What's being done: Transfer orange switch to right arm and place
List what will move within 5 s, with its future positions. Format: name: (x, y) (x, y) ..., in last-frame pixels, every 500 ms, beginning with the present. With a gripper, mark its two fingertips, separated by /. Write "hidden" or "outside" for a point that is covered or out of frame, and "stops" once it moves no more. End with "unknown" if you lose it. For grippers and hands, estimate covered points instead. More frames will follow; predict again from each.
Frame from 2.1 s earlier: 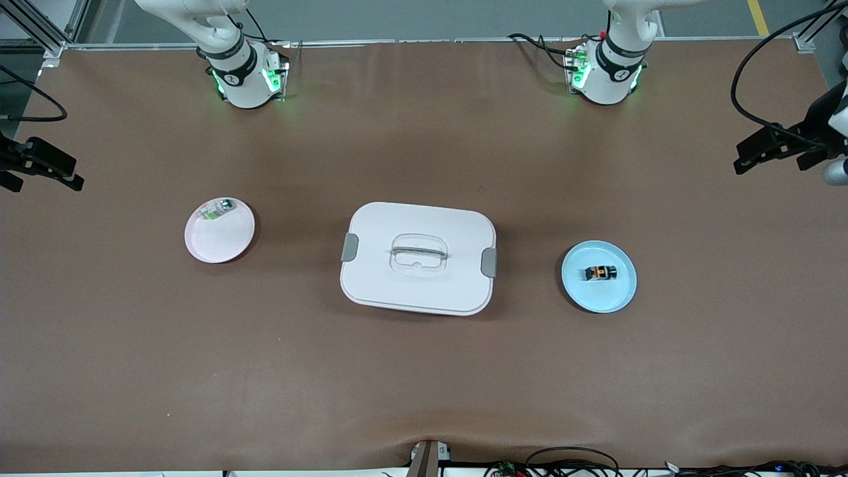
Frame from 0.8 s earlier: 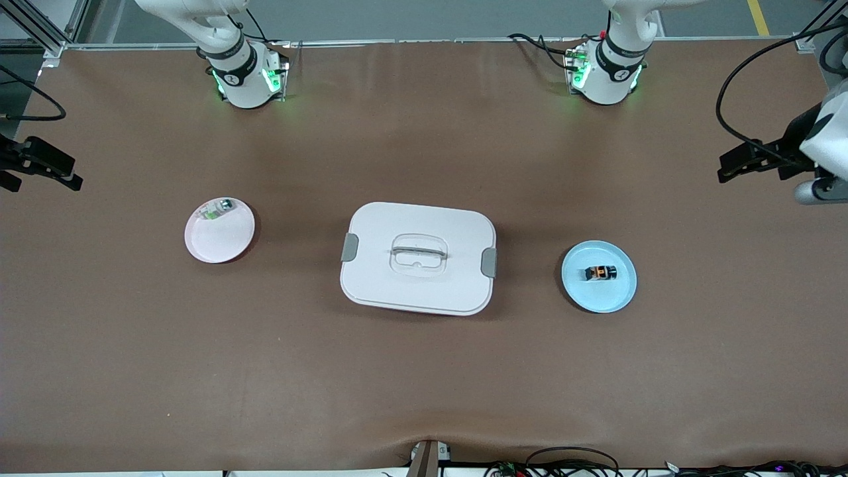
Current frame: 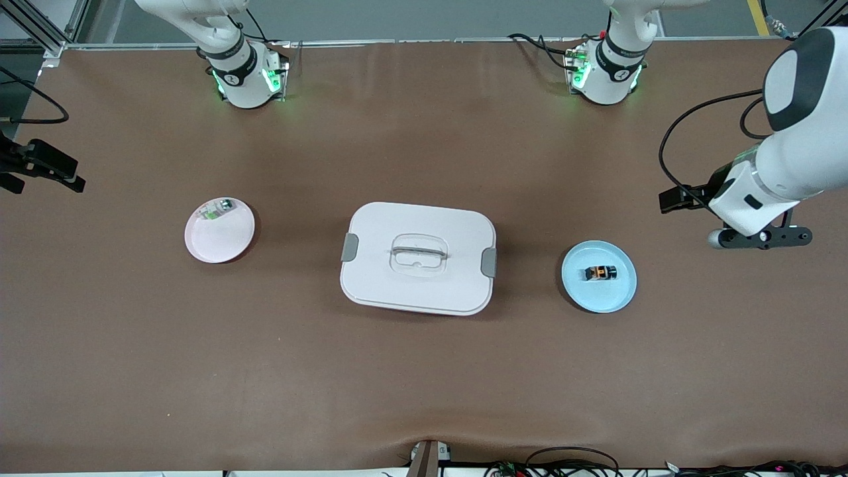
orange and black switch: (600, 273) (600, 273) (600, 273) (600, 273) (600, 273) (600, 273) (600, 273) (601, 273) (590, 269) (532, 251) (471, 227)
robot's left gripper: (664, 209)/(713, 208) (647, 233)/(691, 231) (621, 257)/(660, 254) (603, 269)/(639, 267) (588, 275)/(623, 274) (583, 277)/(616, 276) (583, 274)/(614, 273) (589, 279)/(615, 278) (586, 278)/(614, 276) (521, 257)/(549, 246) (446, 226)/(470, 208)
robot's right gripper: (24, 188)/(81, 187) (25, 189)/(81, 188) (25, 189)/(82, 188) (27, 191)/(83, 189) (28, 191)/(84, 190) (28, 191)/(85, 190) (28, 191)/(85, 190) (25, 191)/(82, 190) (20, 190)/(79, 189) (75, 195)/(132, 187) (169, 170)/(222, 166)

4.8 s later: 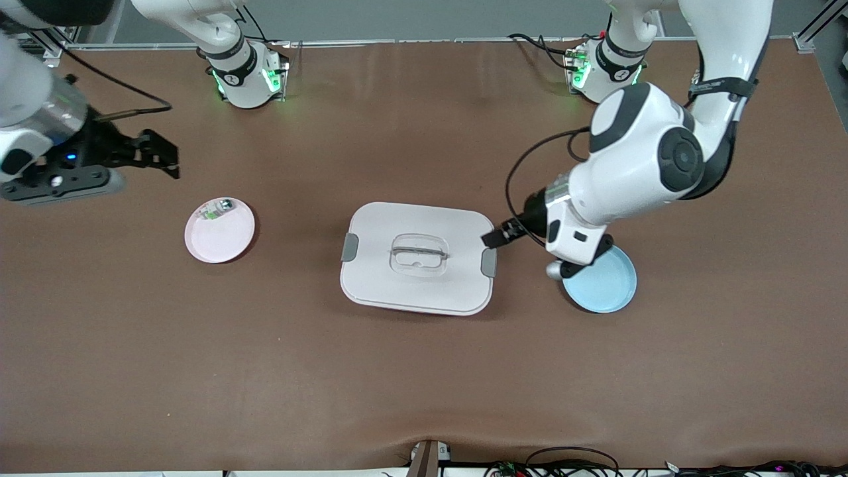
orange and black switch: (494, 236) (443, 217) (408, 206) (380, 190) (371, 182) (362, 174) (357, 171) stops
robot's left gripper: (483, 240)/(508, 226) (417, 220)/(440, 199) (396, 217)/(415, 192) (371, 202)/(388, 176) (356, 191)/(372, 164) (350, 189)/(366, 162) (349, 190)/(365, 163) (345, 192)/(360, 165) stops
robot's right gripper: (122, 183)/(176, 174) (219, 164)/(268, 159) (280, 183)/(317, 175) (316, 182)/(348, 174) (334, 177)/(364, 169) (341, 178)/(372, 174) (350, 176)/(381, 172) (350, 177)/(380, 174) (359, 179)/(377, 178) stops

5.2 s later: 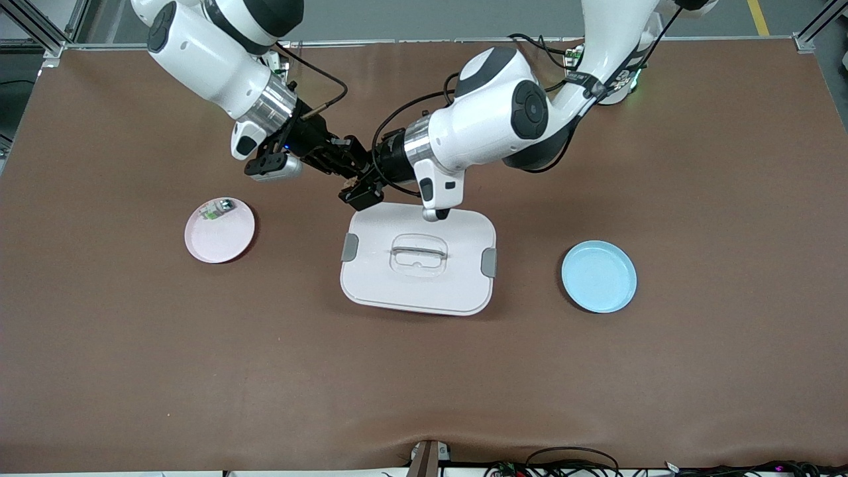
orange and black switch: (354, 171) (330, 187) (254, 205) (197, 220) (179, 233) (178, 241) (188, 236) (200, 231) (210, 228) (217, 230) (220, 232)
robot's left gripper: (342, 197)/(362, 161) (408, 246)/(427, 210) (504, 243)/(536, 213) (561, 240)/(599, 213) (580, 237)/(621, 214) (606, 235)/(650, 216) (611, 236)/(654, 217) (636, 242)/(680, 223) (685, 225)/(739, 216) (694, 197)/(749, 192) (705, 183)/(762, 177)
robot's right gripper: (360, 181)/(374, 179) (335, 181)/(351, 178) (249, 203)/(266, 194) (180, 222)/(196, 208) (169, 239)/(181, 224) (166, 248)/(175, 233) (177, 242)/(185, 227) (190, 236)/(197, 222) (200, 231)/(206, 217) (206, 236)/(212, 222) (212, 239)/(218, 226)

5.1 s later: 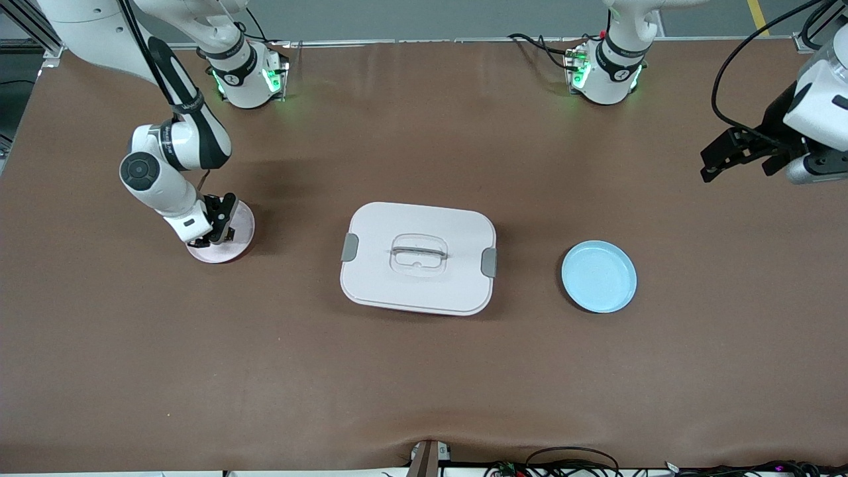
robot's left gripper: (706, 178)/(762, 172) (703, 161)/(759, 155) (726, 154)/(782, 147) (725, 150)/(782, 145) (723, 149)/(779, 144) (726, 152)/(783, 147) (727, 153)/(785, 148) (727, 153)/(784, 148) (723, 153)/(780, 148) (716, 152)/(774, 148) (714, 152)/(772, 148)
robot's right gripper: (214, 240)/(219, 226) (215, 240)/(220, 226) (213, 244)/(220, 225) (200, 257)/(213, 226) (189, 262)/(203, 231) (175, 265)/(192, 233) (165, 252)/(201, 239) (165, 245)/(202, 246) (152, 246)/(190, 249) (142, 247)/(180, 251) (111, 230)/(153, 236)

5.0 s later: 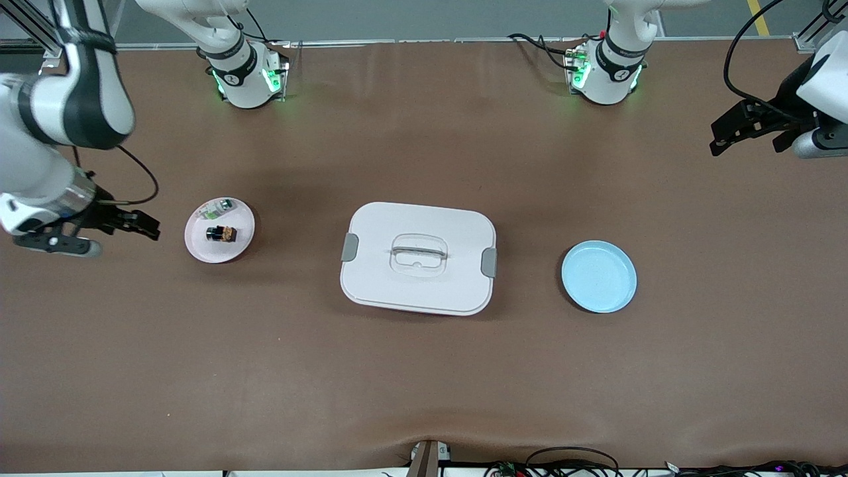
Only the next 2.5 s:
robot's right gripper: (113, 231)/(155, 236) (75, 209)/(123, 214) (64, 200)/(114, 205) (63, 195)/(113, 200) (54, 183)/(106, 188) (41, 172)/(92, 178)

